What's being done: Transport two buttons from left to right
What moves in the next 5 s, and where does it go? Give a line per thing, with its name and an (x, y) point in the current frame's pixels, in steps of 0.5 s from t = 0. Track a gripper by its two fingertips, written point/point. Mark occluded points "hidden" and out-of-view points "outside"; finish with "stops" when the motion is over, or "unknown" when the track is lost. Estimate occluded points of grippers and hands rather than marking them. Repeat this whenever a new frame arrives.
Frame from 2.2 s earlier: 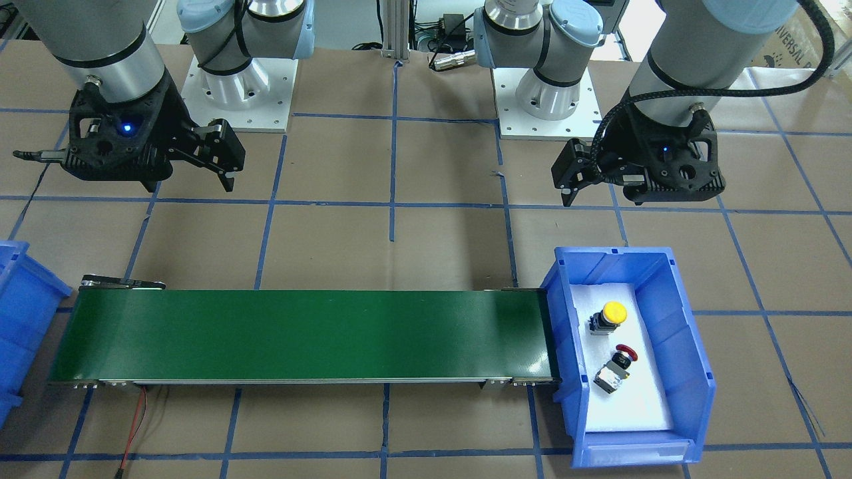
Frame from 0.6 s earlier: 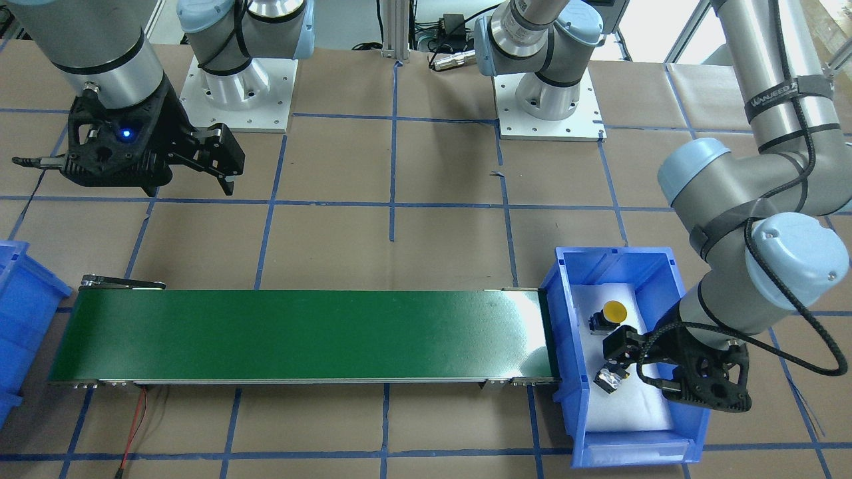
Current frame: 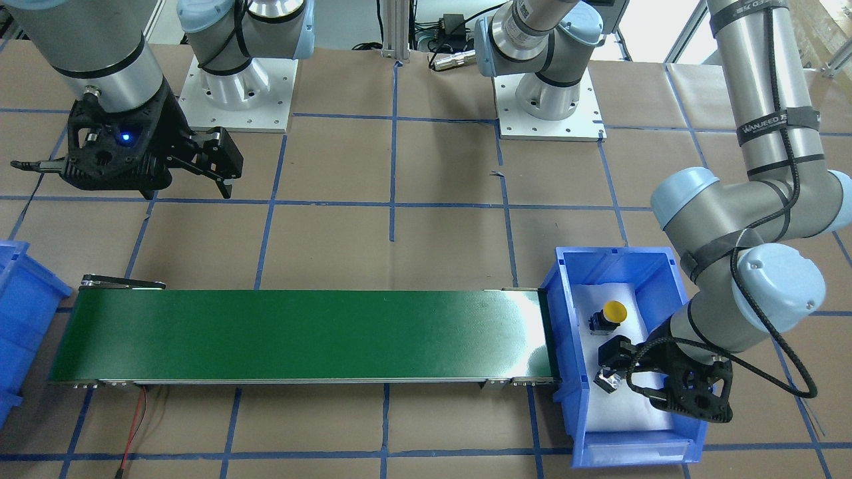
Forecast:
red push button: (615, 369) (615, 369) (615, 369) (617, 371) (620, 376) (611, 379) (570, 377) (529, 375) (489, 366) (461, 340) (461, 339)
robot's left gripper: (661, 386)/(606, 373) (639, 373)/(588, 363) (638, 373)/(589, 361) (632, 370)/(589, 360) (628, 375)/(602, 369) (636, 379)/(612, 373) (657, 377)/(631, 371) (605, 371)/(576, 365) (502, 365)/(475, 359) (474, 342)/(450, 331) (470, 337)/(451, 319)

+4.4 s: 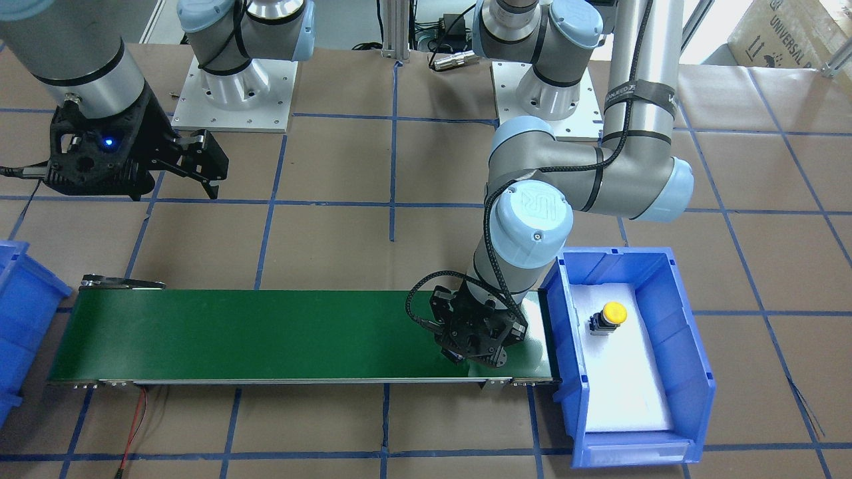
red push button: (461, 341) (461, 339) (461, 338) (460, 336) (456, 335) (448, 335) (441, 335) (434, 335) (426, 335) (419, 335) (411, 335)
robot's left gripper: (475, 344)/(451, 333) (470, 338)/(451, 321) (470, 340)/(456, 318) (472, 344)/(460, 318) (492, 347)/(464, 304) (608, 336)/(553, 306) (652, 322)/(598, 315) (648, 319)/(599, 322) (634, 321)/(593, 324) (623, 318)/(597, 319) (622, 315)/(591, 317)

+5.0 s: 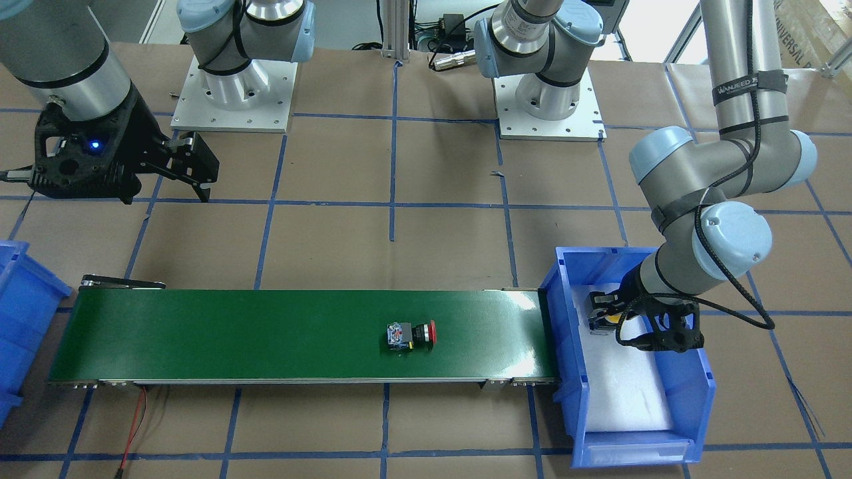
red push button: (411, 335) (404, 335) (397, 335) (390, 335) (382, 335) (374, 335) (366, 335) (360, 335) (353, 335) (345, 335) (337, 335)
yellow push button: (608, 318) (618, 318) (627, 319) (611, 322) (512, 334) (480, 333) (461, 331) (450, 328) (443, 327) (435, 326) (427, 325)
robot's left gripper: (622, 315)/(592, 317) (615, 315)/(597, 316) (636, 317)/(616, 318) (620, 314)/(597, 315) (518, 327)/(495, 327) (473, 335)/(451, 336) (461, 324)/(440, 325) (474, 319)/(431, 322) (496, 308)/(439, 313) (564, 265)/(505, 273) (594, 180)/(532, 186)
robot's right gripper: (206, 197)/(136, 198) (212, 197)/(143, 199) (212, 197)/(143, 199) (213, 198)/(144, 200) (213, 196)/(144, 198) (211, 196)/(143, 199) (203, 196)/(133, 200) (201, 193)/(130, 204) (199, 188)/(130, 211) (185, 199)/(122, 238) (148, 220)/(98, 272)

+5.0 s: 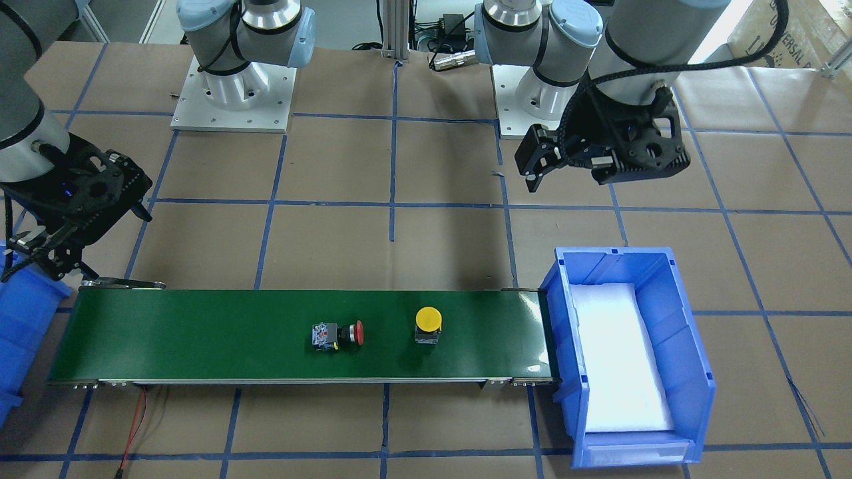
red push button: (337, 335) (329, 335) (322, 335) (314, 335) (306, 335) (298, 335) (289, 335) (282, 335) (274, 335) (265, 335) (256, 335)
yellow push button: (427, 325) (419, 325) (411, 325) (404, 325) (397, 325) (388, 325) (380, 325) (372, 325) (364, 325) (354, 325) (347, 325)
robot's left gripper: (593, 182)/(531, 189) (604, 168)/(540, 176) (606, 181)/(542, 185) (635, 180)/(572, 186) (639, 184)/(577, 192) stops
robot's right gripper: (150, 220)/(99, 271) (123, 261)/(93, 318) (130, 286)/(109, 341) (129, 291)/(113, 346) (130, 295)/(114, 350) (138, 298)/(123, 353) (156, 303)/(144, 357) stops

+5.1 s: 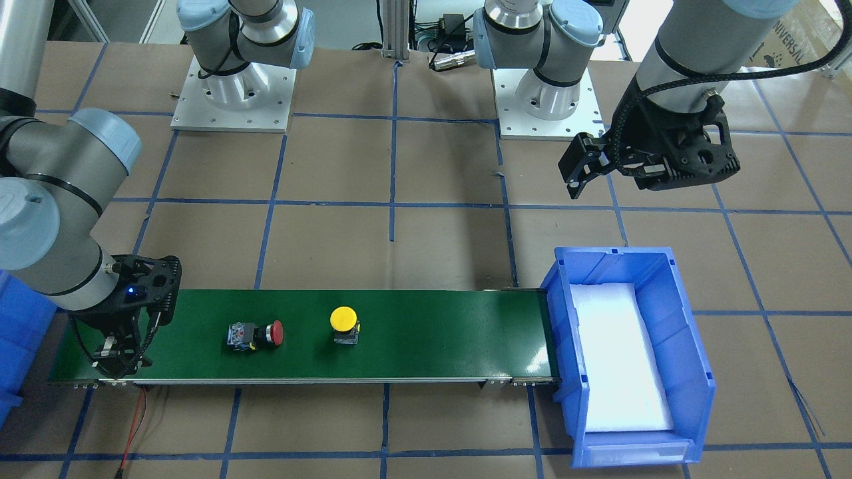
red push button: (254, 335) (245, 335) (237, 335) (230, 335) (221, 335) (213, 335) (205, 335) (197, 335) (189, 335) (180, 336) (168, 339)
yellow push button: (345, 325) (336, 325) (327, 325) (319, 325) (311, 325) (303, 325) (294, 325) (286, 325) (278, 325) (269, 325) (259, 325)

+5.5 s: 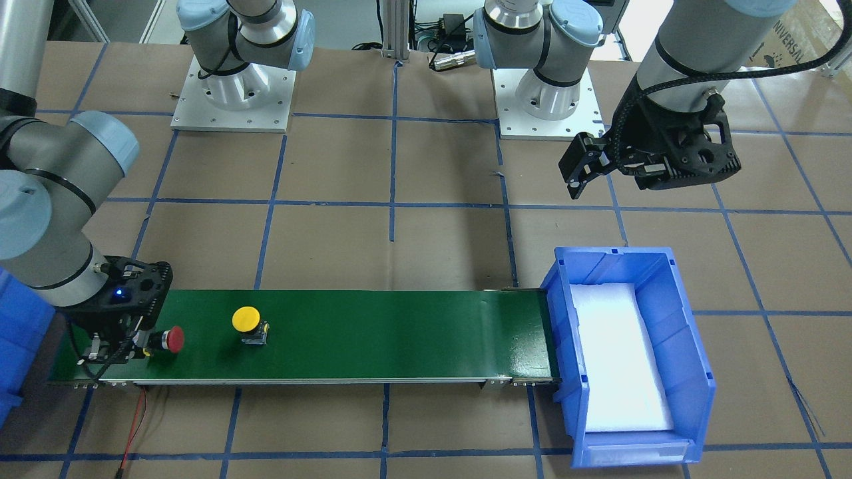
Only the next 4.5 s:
yellow push button: (249, 325) (240, 325) (231, 325) (221, 325) (212, 325) (203, 325) (194, 325) (185, 325) (176, 325) (166, 325)
robot's right gripper: (150, 331)/(141, 354) (8, 344)/outside outside outside outside (17, 307)/outside (119, 313)/(98, 371) (138, 315)/(120, 370) (146, 311)/(130, 366) (154, 309)/(140, 363)

